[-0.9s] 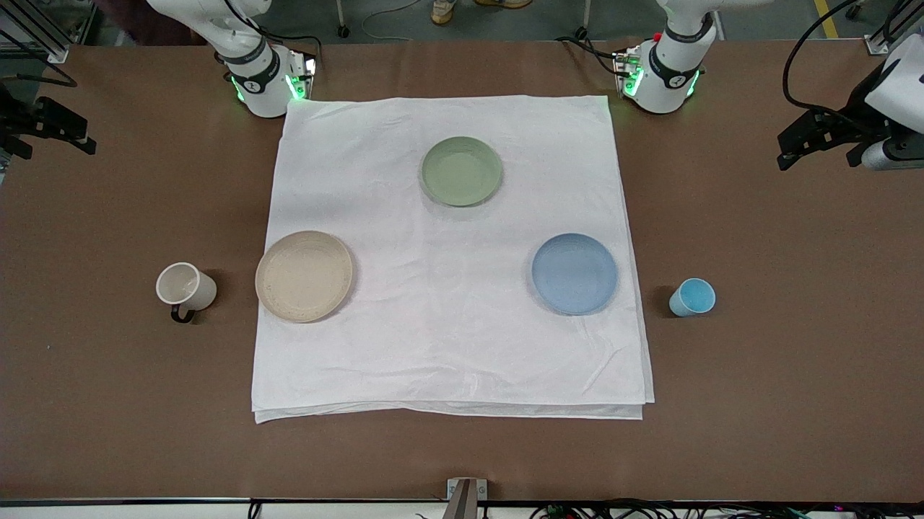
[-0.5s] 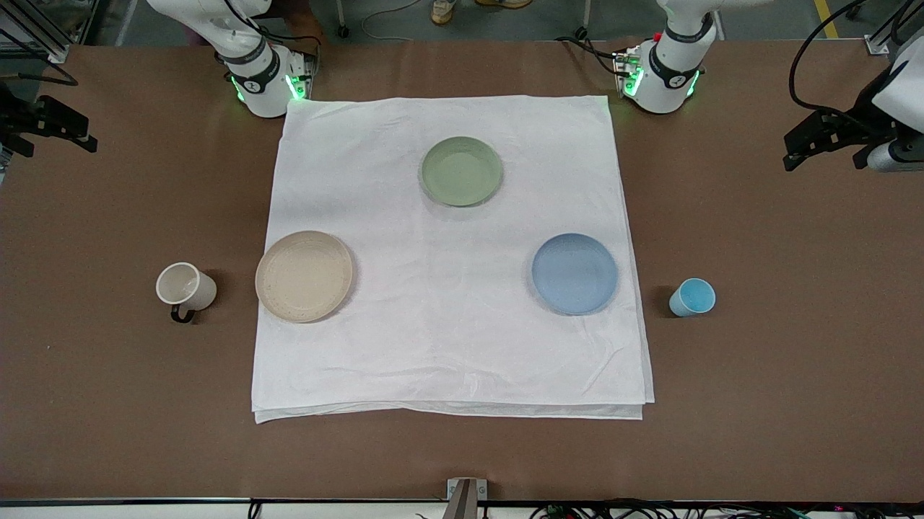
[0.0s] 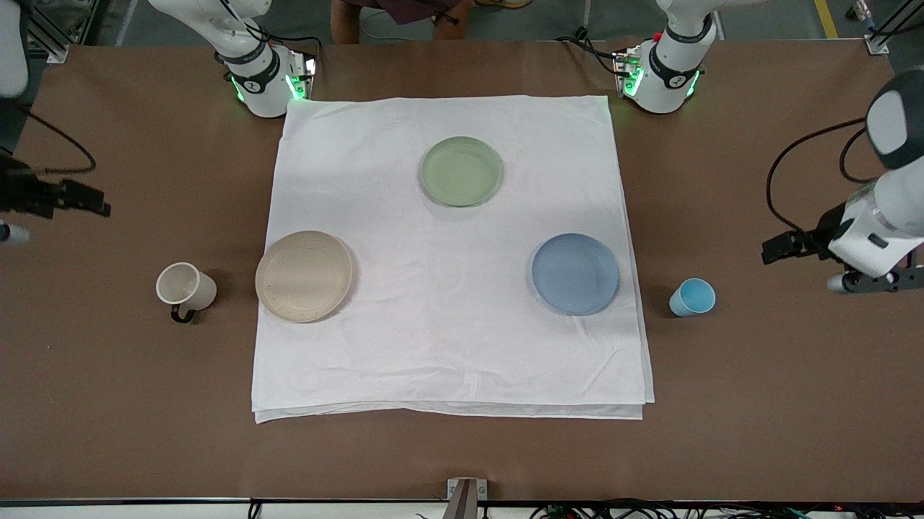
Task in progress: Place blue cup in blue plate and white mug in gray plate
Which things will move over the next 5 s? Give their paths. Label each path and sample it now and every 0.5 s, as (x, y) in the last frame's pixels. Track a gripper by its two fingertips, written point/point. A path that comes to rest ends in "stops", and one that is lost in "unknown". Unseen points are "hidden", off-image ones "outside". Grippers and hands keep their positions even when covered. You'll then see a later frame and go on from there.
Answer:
white mug with black handle: (186, 290) (186, 290) (192, 288) (224, 281) (256, 273) (289, 265) (299, 262) stops
blue cup: (692, 297) (692, 297) (684, 295) (641, 286) (603, 279) (582, 282) stops
robot's left gripper: (767, 259)/(818, 255) (721, 297)/(755, 293) (700, 299)/(717, 298) (689, 300)/(690, 300) (602, 277)/(603, 277) (582, 283)/(595, 280) (618, 281)/(660, 268) (731, 252)/(786, 238) (789, 204)/(854, 197) (785, 175)/(849, 174) (770, 160)/(834, 160)
robot's right gripper: (54, 211)/(107, 209) (129, 310)/(168, 316) (163, 313)/(191, 317) (181, 312)/(185, 312) (271, 294)/(275, 296) (290, 285)/(296, 286) (254, 293)/(287, 303) (115, 262)/(163, 265) (58, 232)/(114, 234) (65, 230)/(121, 229) (59, 199)/(115, 195)

